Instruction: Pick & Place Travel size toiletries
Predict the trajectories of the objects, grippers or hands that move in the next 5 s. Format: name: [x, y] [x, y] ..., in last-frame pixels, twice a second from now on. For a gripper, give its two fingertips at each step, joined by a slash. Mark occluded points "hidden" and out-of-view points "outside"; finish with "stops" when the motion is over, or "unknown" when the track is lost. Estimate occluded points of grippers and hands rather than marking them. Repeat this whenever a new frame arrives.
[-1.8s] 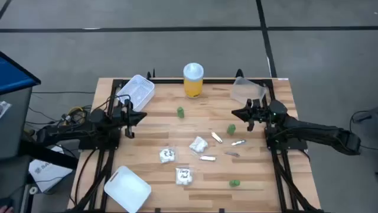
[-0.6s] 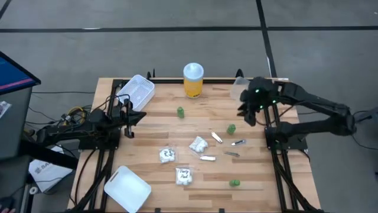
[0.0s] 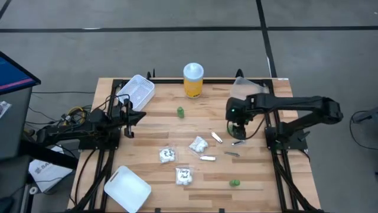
robot's right gripper: [232, 131]/[233, 123] [231, 132]/[232, 124] [231, 131]/[231, 126] [232, 130]/[232, 127] [234, 99]/[235, 96] [245, 80]/[247, 78] [239, 83]/[241, 81] [239, 81]/[241, 79] [239, 82]/[241, 79] [239, 85]/[241, 83] [238, 85]/[241, 82]

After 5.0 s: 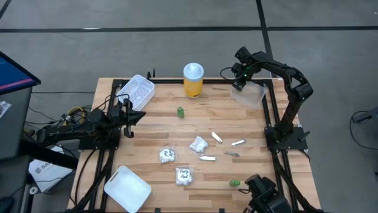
small green bottle: [234, 183] [234, 183] [234, 183] [234, 183] [234, 183] hidden hidden hidden hidden hidden [234, 154]
robot's right gripper: [238, 85]/[241, 82] [237, 81]/[243, 75] [232, 92]/[235, 87] [242, 134]/[244, 126] [244, 167]/[244, 155] [239, 189]/[238, 177] [235, 188]/[235, 178] [236, 187]/[236, 179] [236, 185]/[236, 180] [238, 178]/[237, 175] [236, 128]/[237, 126]

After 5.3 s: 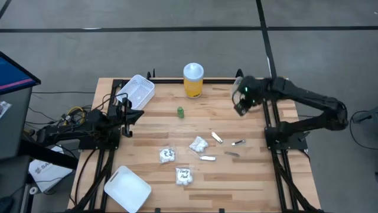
robot's right gripper: [240, 104]/[243, 102] [252, 87]/[255, 86] [249, 84]/[252, 83] [249, 83]/[252, 82] [248, 86]/[251, 85] [247, 85]/[251, 84] [246, 85]/[252, 83] [246, 86]/[253, 83] [242, 73]/[249, 71] [200, 76]/[204, 70] [177, 103]/[179, 95]

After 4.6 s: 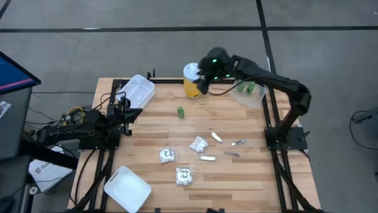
small green bottle: [180, 112] [180, 112] [180, 112] [180, 112] hidden hidden hidden hidden hidden hidden [247, 93]
robot's right gripper: [193, 82]/[197, 75] [177, 106]/[179, 98] [177, 107]/[179, 100] [176, 109]/[178, 101] [177, 110]/[179, 104] [179, 110]/[180, 106] [183, 97]/[184, 94] [222, 82]/[224, 80] [241, 84]/[244, 82] [248, 85]/[251, 85] [246, 87]/[249, 87]

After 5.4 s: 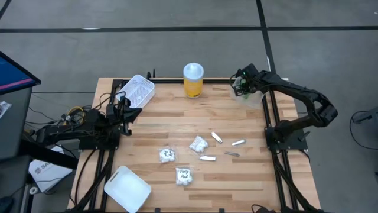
robot's left gripper: [142, 109]/[142, 109] [142, 108]/[142, 108] [141, 108]/[141, 108] [141, 108]/[141, 108] [141, 108]/[141, 108] [141, 108]/[141, 108] [141, 108]/[141, 108] [141, 108]/[141, 108] [135, 105]/[135, 105] stops
robot's right gripper: [244, 89]/[247, 88] [244, 88]/[247, 87] [244, 90]/[247, 89] [243, 89]/[246, 88] [243, 89]/[246, 88] [242, 89]/[246, 88] [242, 89]/[246, 88] [241, 84]/[246, 82] [239, 72]/[245, 69] [248, 126]/[251, 118] [237, 141]/[237, 131]

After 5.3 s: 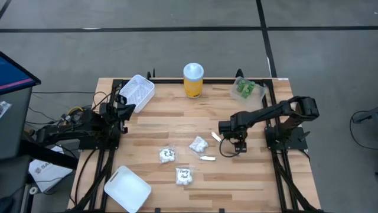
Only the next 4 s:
silver nail clipper: [239, 143] [238, 143] [233, 139] [208, 122] [190, 117] [173, 113] [168, 112] [167, 115] [153, 148]
robot's left gripper: [135, 105]/[135, 105] [137, 106]/[137, 106] [137, 105]/[137, 105] [147, 106]/[147, 109] [169, 103]/[168, 113] [170, 105]/[168, 114] [168, 110]/[167, 112] [165, 110]/[165, 112] [155, 145]/[155, 146]
robot's right gripper: [239, 145]/[240, 136] [241, 145]/[241, 139] [236, 141]/[236, 140] [204, 119]/[204, 117] [175, 114]/[175, 113] [170, 114]/[170, 112] [169, 115]/[169, 113] [177, 113]/[176, 106] [208, 113]/[208, 104]

